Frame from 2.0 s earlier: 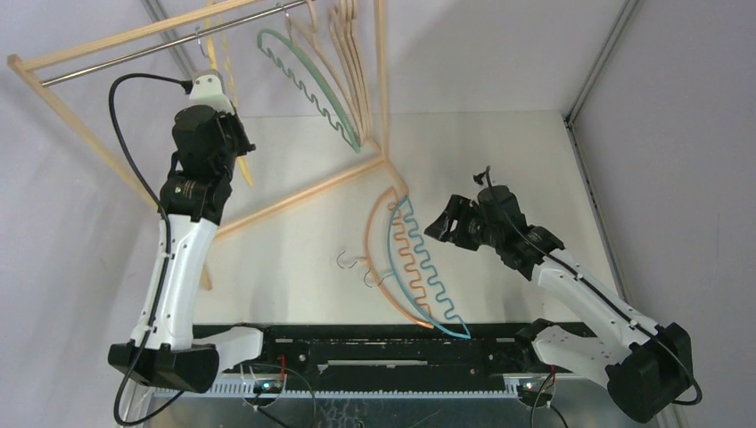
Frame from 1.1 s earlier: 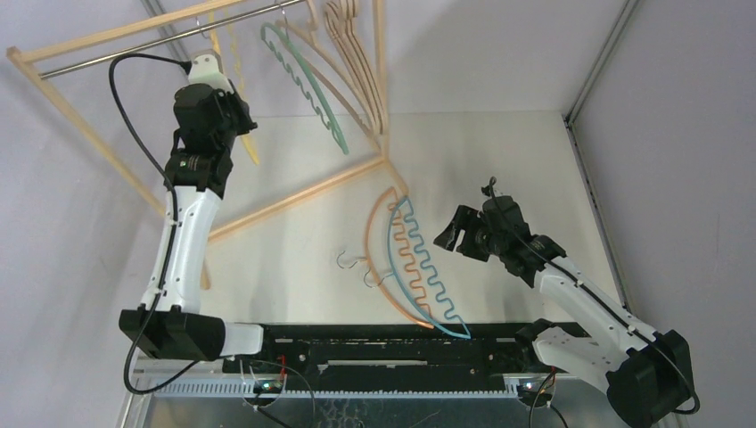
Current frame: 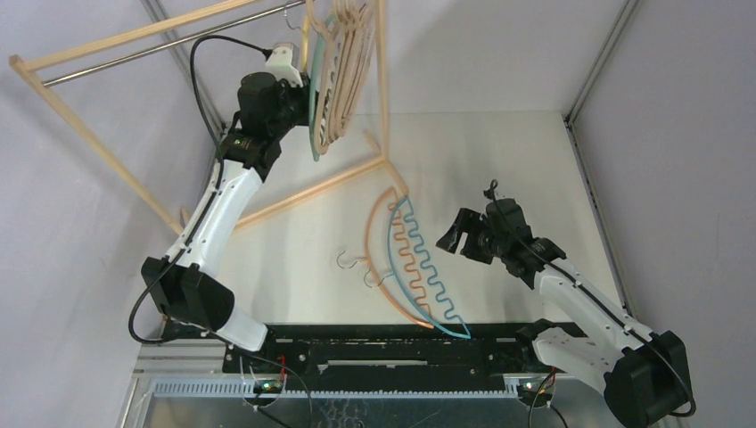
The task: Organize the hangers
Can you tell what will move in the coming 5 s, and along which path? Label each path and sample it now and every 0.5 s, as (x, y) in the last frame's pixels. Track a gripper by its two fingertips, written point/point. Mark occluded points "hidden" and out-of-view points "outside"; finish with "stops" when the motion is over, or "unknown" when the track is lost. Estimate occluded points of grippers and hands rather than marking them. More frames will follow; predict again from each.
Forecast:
yellow plastic hanger: (307, 61) (297, 90) (292, 95) (300, 83) (301, 79) (304, 80) (305, 84) (301, 90) (300, 90) (303, 87) (303, 85)
blue plastic hanger: (421, 268) (421, 268) (421, 268) (420, 269) (430, 222) (407, 198) (396, 200) (385, 200) (378, 203) (371, 209) (365, 205)
green plastic hanger: (315, 92) (333, 83) (340, 73) (337, 73) stops
bunch of beige hangers: (344, 74) (359, 71) (371, 58) (370, 63) stops
robot's left gripper: (320, 99)/(327, 99) (291, 126)/(326, 128) (285, 171)/(317, 173) (292, 194)/(323, 197) (324, 231)/(347, 241) (360, 248)/(382, 260) (372, 247)/(397, 259) (359, 242)/(385, 254) (355, 245)/(381, 257) (359, 242)/(385, 254) (364, 240)/(391, 251)
robot's right gripper: (439, 243)/(461, 250) (419, 267)/(444, 268) (401, 304)/(422, 297) (404, 295)/(404, 295) (402, 237)/(402, 237) (387, 194)/(387, 194) (376, 198)/(376, 198) (374, 196)/(374, 196) (359, 196)/(359, 196) (355, 201)/(355, 201) (347, 208)/(347, 208)

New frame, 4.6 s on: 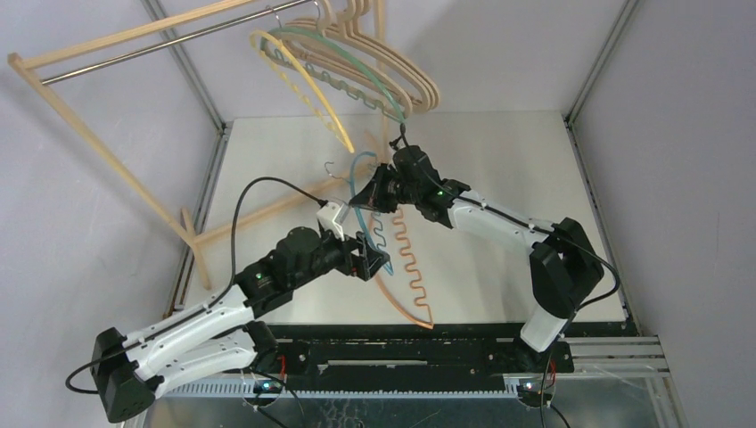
blue plastic hanger: (369, 210) (364, 204) (359, 197) (341, 189) (262, 164) (178, 96) (202, 76) (225, 78) (246, 79) (254, 83) (235, 103)
robot's left gripper: (361, 242)/(388, 254) (368, 241)/(392, 251) (374, 248)/(376, 249) (356, 255)/(358, 255) (300, 238)/(303, 237) (243, 169)/(246, 168) (250, 146)/(253, 145) (252, 135)/(254, 134) (283, 128)/(286, 127) (281, 159)/(311, 156) (275, 177)/(306, 178)
robot's right gripper: (352, 204)/(352, 204) (348, 208)/(348, 208) (355, 204)/(355, 204) (358, 217)/(378, 224) (405, 233)/(432, 233) (431, 237)/(460, 240) (443, 235)/(472, 240) (442, 236)/(472, 242) (443, 242)/(472, 247) (426, 262)/(456, 262) (388, 282)/(416, 270)

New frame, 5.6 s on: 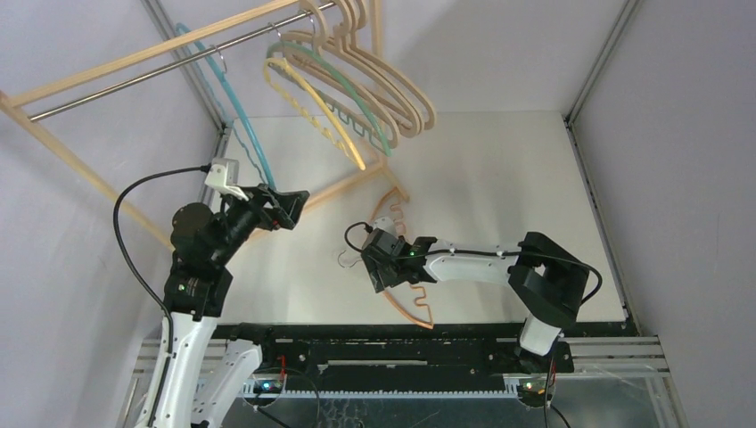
yellow plastic hanger: (314, 109) (310, 109) (307, 109) (307, 108) (308, 107) (303, 100) (308, 103) (303, 103) (298, 101) stops
blue plastic hanger: (230, 112) (232, 116) (234, 121) (233, 127) (232, 133) (226, 131) (231, 134) (233, 135) (238, 134) (244, 129) (257, 123)
orange plastic hanger: (395, 258) (395, 258) (395, 258) (395, 257) (394, 254) (392, 238) (394, 217) (361, 210) (323, 214) (300, 221) (289, 224)
green plastic hanger: (334, 96) (335, 95) (336, 94) (335, 93) (334, 92) (327, 88) (329, 93) (325, 95) (316, 99) (307, 101) (306, 102)
bunch of beige hangers: (365, 82) (366, 80) (366, 78) (365, 79) (364, 79) (356, 78) (358, 80) (351, 80) (341, 79) stops
robot's left gripper: (278, 188)/(308, 192) (269, 179)/(301, 176) (252, 137)/(287, 134) (233, 161)/(271, 158) (227, 169)/(266, 167) (227, 215)/(266, 219) (286, 255)/(312, 260) (290, 250)/(315, 255) (290, 247)/(316, 252) (290, 245)/(316, 249) (301, 244)/(302, 244)
robot's right gripper: (377, 283)/(398, 273) (378, 285)/(396, 276) (378, 285)/(396, 276) (377, 287)/(392, 279) (377, 282)/(377, 282) (376, 247)/(376, 247) (382, 219)/(382, 219) (320, 184)/(320, 184) (300, 206)/(300, 206) (283, 217)/(283, 217) (273, 218)/(273, 218)

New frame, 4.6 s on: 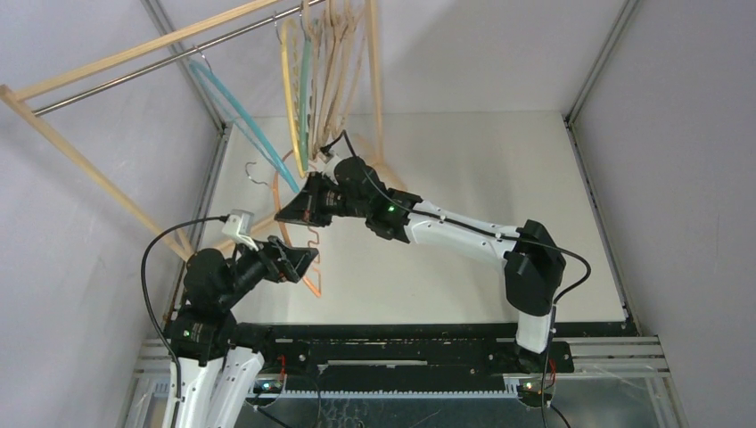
blue plastic hanger: (246, 128) (260, 122) (260, 121) (260, 120) (258, 119) (258, 122) (263, 127) (271, 122) (268, 117) (261, 119) (260, 125)
orange plastic hanger: (297, 222) (287, 225) (247, 217) (206, 210) (184, 172) (179, 153) (200, 165) (215, 171) (205, 171) (198, 175) (198, 179)
robot's left gripper: (290, 244)/(316, 248) (300, 244)/(302, 244) (287, 250)/(289, 250) (232, 237)/(235, 236) (201, 178)/(204, 176) (203, 161)/(206, 160) (223, 182)/(225, 181) (243, 192)/(246, 191) (227, 190)/(230, 189) (214, 198)/(217, 197) (222, 201)/(225, 199)
robot's right gripper: (277, 219)/(277, 219) (273, 217)/(273, 217) (322, 224)/(343, 234) (375, 214)/(396, 224) (417, 219)/(443, 225) (430, 231)/(457, 237) stops

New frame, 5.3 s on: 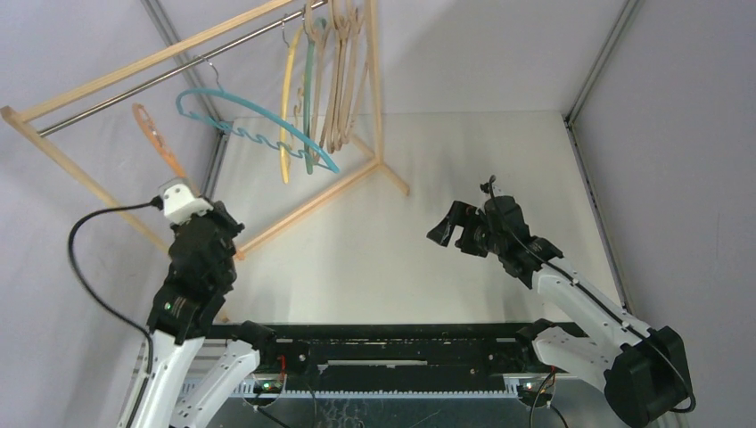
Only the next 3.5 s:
orange plastic hanger: (188, 182) (180, 168) (171, 153) (179, 144) (175, 145) (171, 145) (194, 149) (208, 149)
robot's left gripper: (217, 202)/(219, 201) (213, 197)/(216, 195) (204, 183)/(207, 181) (215, 169)/(218, 167) (218, 165)/(225, 160) (207, 186)/(241, 166) (248, 232)/(277, 215) (258, 234)/(288, 218)

